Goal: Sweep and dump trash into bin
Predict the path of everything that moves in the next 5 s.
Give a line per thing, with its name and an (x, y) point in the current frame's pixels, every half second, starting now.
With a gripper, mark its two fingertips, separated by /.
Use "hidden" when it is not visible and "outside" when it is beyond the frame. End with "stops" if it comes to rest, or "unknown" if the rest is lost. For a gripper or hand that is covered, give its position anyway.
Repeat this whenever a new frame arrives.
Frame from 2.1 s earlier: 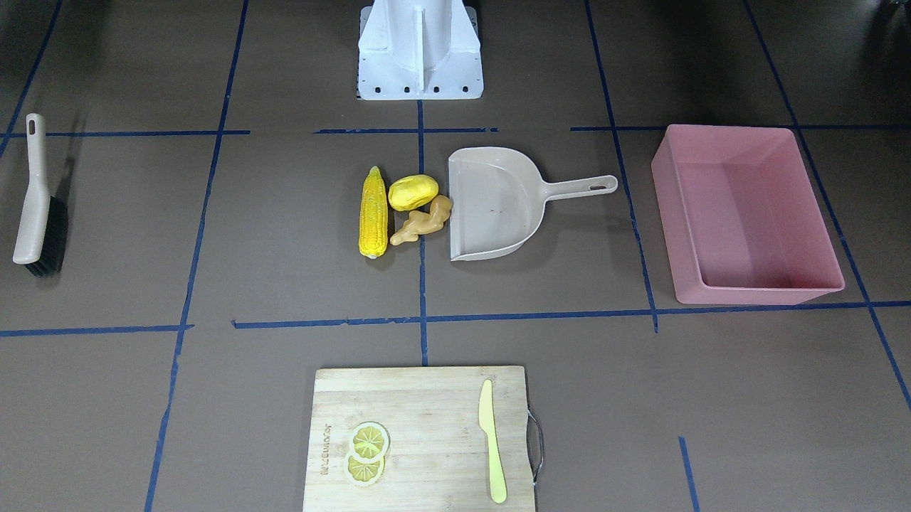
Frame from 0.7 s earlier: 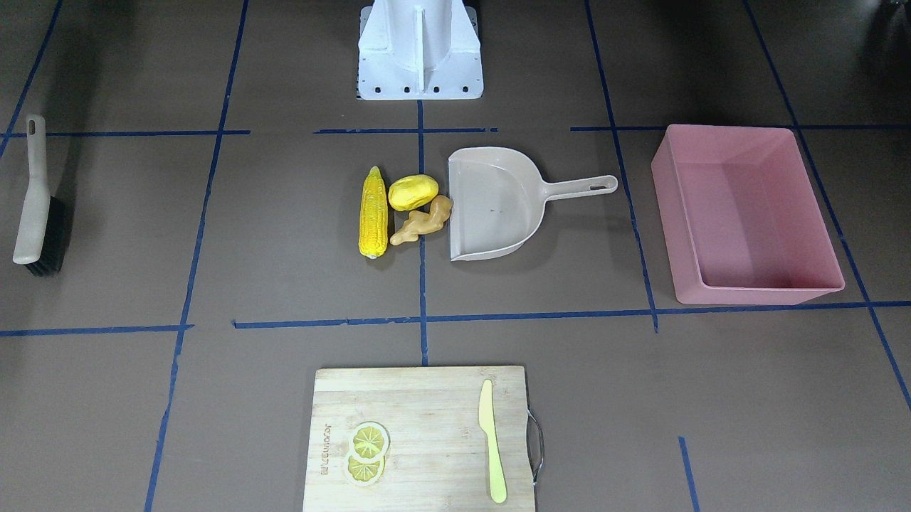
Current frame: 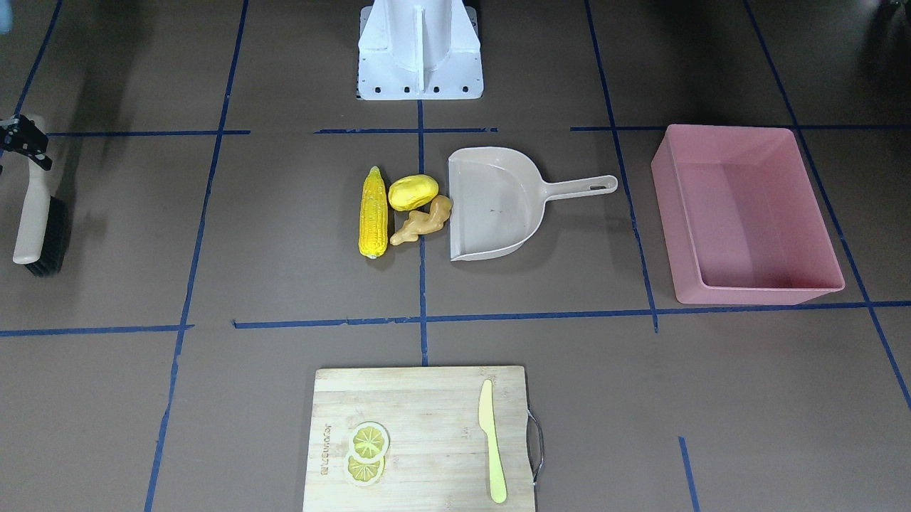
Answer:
white hand brush with black bristles: (38, 210) (42, 210) (45, 209) (48, 208) (81, 212) (115, 218) (155, 221) (166, 221) (178, 218) stops
robot's left gripper: outside outside outside outside outside (910, 196)/(853, 159) (762, 217)/(723, 166) (659, 209)/(636, 156) (597, 213)/(581, 165) (556, 209)/(545, 166) (549, 210)/(540, 169)
robot's right gripper: (52, 173)/(4, 179) (67, 168)/(23, 175) (61, 172)/(37, 176) (64, 170)/(50, 172) (88, 162)/(73, 164) (135, 173)/(120, 175) (177, 178)/(162, 180) (186, 176)/(171, 178) (196, 174)/(181, 176) stops

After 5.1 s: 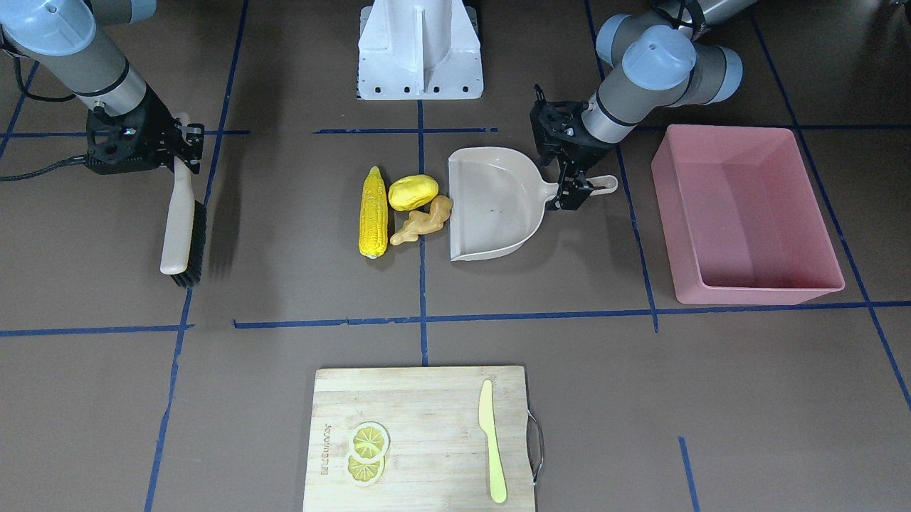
white hand brush with black bristles: (182, 218) (184, 218) (185, 217) (187, 217) (188, 216) (188, 216) (188, 216) (190, 215) (204, 212) (258, 201) (311, 189)
robot's left gripper: (549, 210)/(540, 169) (556, 212)/(547, 172) (558, 218)/(549, 179) (553, 215)/(547, 188) (553, 211)/(549, 197) (560, 215)/(556, 200) (561, 211)/(558, 197) (552, 212)/(549, 198) (545, 211)/(542, 198) stops
robot's right gripper: (200, 174)/(186, 176) (201, 175)/(187, 177) (203, 175)/(188, 177) (204, 174)/(189, 176) (205, 174)/(190, 176) (205, 174)/(190, 176) (205, 174)/(190, 176) (205, 173)/(191, 175) (214, 171)/(199, 173) (268, 157)/(255, 159) (323, 142)/(310, 143)

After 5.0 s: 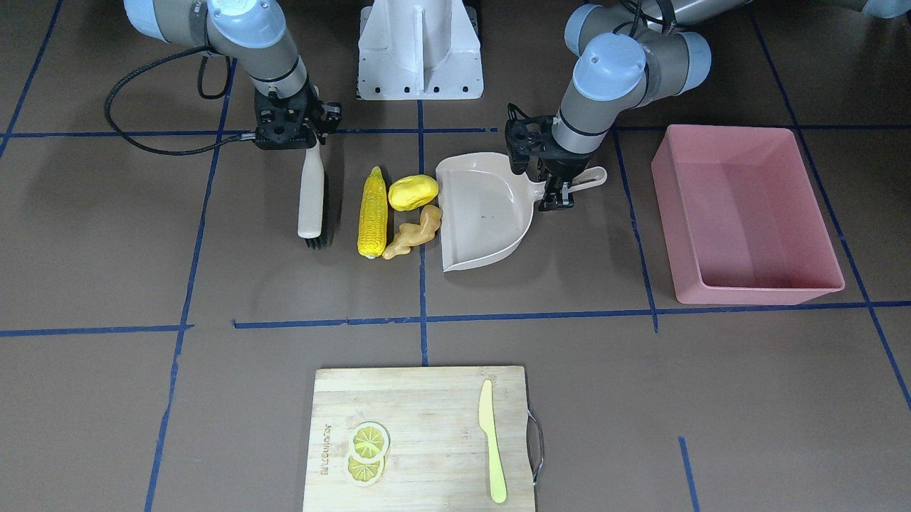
white hand brush with black bristles: (312, 189) (331, 192) (350, 196) (369, 199) (383, 197) (397, 194) (415, 194) (433, 195) (445, 191) (455, 186) (454, 181)
yellow corn cob: (373, 215) (380, 215) (388, 215) (395, 215) (409, 215) (423, 215) (440, 213) (458, 210) (471, 209) (481, 208) (483, 209)
yellow potato: (413, 192) (418, 190) (424, 187) (430, 185) (440, 183) (450, 181) (464, 181) (479, 182) (491, 183) (502, 185) (504, 185)
tan ginger root: (416, 232) (418, 234) (420, 236) (423, 239) (437, 242) (453, 245) (472, 242) (493, 237) (504, 233) (511, 228) (512, 227)
robot's right gripper: (324, 142)/(310, 143) (349, 150)/(336, 151) (365, 151)/(351, 152) (381, 151)/(367, 152) (400, 151)/(387, 152) (411, 145)/(398, 146) (426, 144)/(413, 145) (442, 148)/(429, 150) (455, 143)/(442, 145) (461, 139)/(448, 141) (464, 137)/(451, 140)

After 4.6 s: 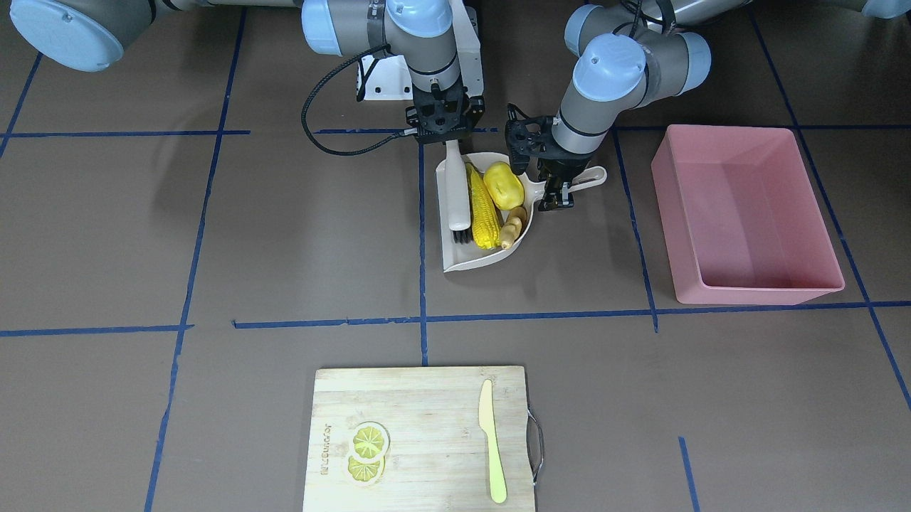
white hand brush with black bristles: (457, 185) (453, 180) (431, 182) (406, 184) (381, 187) (364, 194) (360, 197) stops
beige dustpan: (491, 208) (491, 208) (489, 206) (487, 204) (484, 202) (490, 201) (554, 206) (640, 213) (725, 220) (774, 221) (820, 221)
yellow corn cob: (483, 208) (483, 209) (478, 208) (473, 207) (468, 206) (475, 204) (541, 207) (627, 213) (714, 219) (739, 224) (761, 229)
yellow potato: (504, 185) (504, 185) (501, 183) (497, 181) (493, 180) (501, 175) (563, 176) (645, 179) (727, 182) (771, 183) (813, 184)
tan ginger root: (512, 228) (512, 226) (510, 226) (506, 225) (503, 225) (515, 223) (586, 225) (679, 229) (772, 233) (799, 234) (823, 235)
robot's left gripper: (542, 211)/(540, 197) (542, 210)/(539, 196) (542, 210)/(539, 196) (542, 210)/(539, 196) (538, 207)/(534, 193) (543, 202)/(538, 187) (587, 203)/(579, 187) (677, 202)/(666, 185) (782, 205)/(770, 189) (868, 210)/(854, 194) outside
robot's right gripper: (462, 138)/(450, 140) (462, 136)/(449, 138) (449, 129)/(437, 132) (434, 125)/(421, 127) (392, 139)/(379, 140) (370, 150)/(356, 151) stops

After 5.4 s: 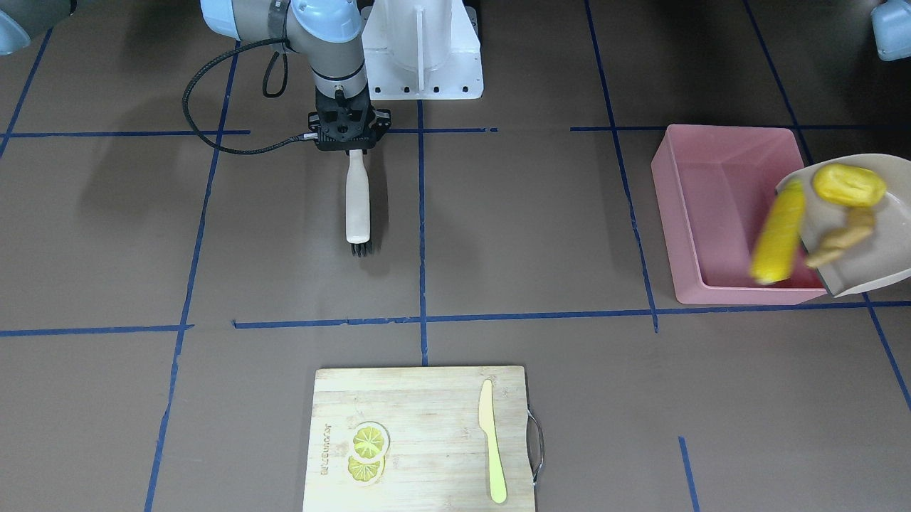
beige dustpan: (858, 222) (858, 219) (854, 216) (804, 205) (753, 195) (662, 191) (562, 188) (513, 192) (497, 202) (486, 208) (484, 208)
yellow corn cob: (779, 233) (734, 227) (692, 220) hidden hidden hidden (692, 220) stops
yellow potato: (848, 185) (802, 201) (757, 216) hidden hidden hidden (757, 216) stops
tan ginger root: (843, 236) (772, 217) (705, 199) hidden hidden hidden (705, 199) stops
robot's left gripper: outside outside outside (895, 212)/(885, 194) (835, 198)/(824, 179) (687, 194)/(682, 177) (605, 194)/(602, 179) (555, 199)/(552, 184) (537, 210)/(534, 194) (531, 212)/(526, 185) (541, 221)/(532, 179)

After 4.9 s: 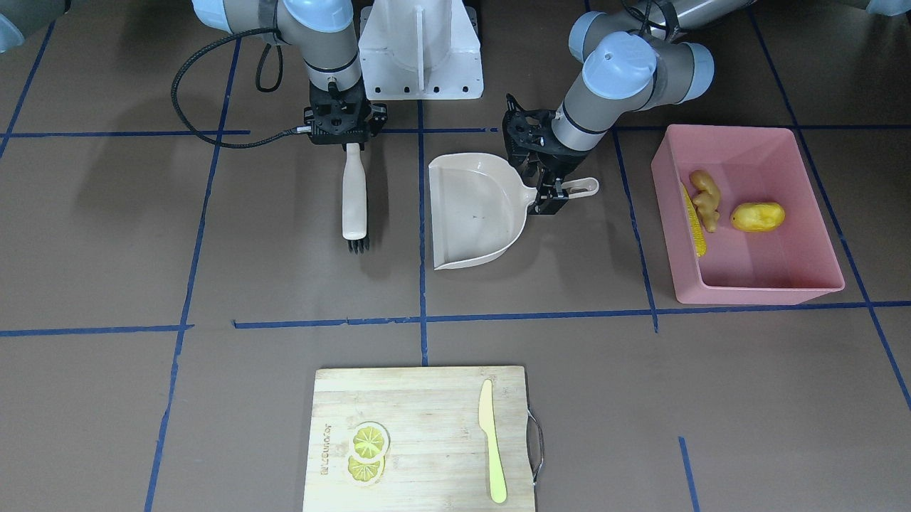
white hand brush with black bristles: (354, 192) (354, 193) (354, 193) (354, 193) (352, 194) (344, 196) (336, 197) (276, 203) (182, 211) (117, 211) (68, 208)
robot's left gripper: (535, 217)/(527, 177) (578, 231)/(562, 188) (688, 230)/(652, 188) (843, 217)/(781, 191) outside/(896, 159) outside outside outside outside outside outside
robot's right gripper: (364, 148)/(350, 149) (363, 149)/(350, 150) (364, 149)/(351, 150) (364, 149)/(351, 150) (364, 149)/(350, 150) (363, 148)/(350, 149) (359, 150)/(346, 151) (308, 160)/(293, 161) (199, 170)/(183, 173) (104, 169)/(88, 170) (72, 172)/(57, 172)

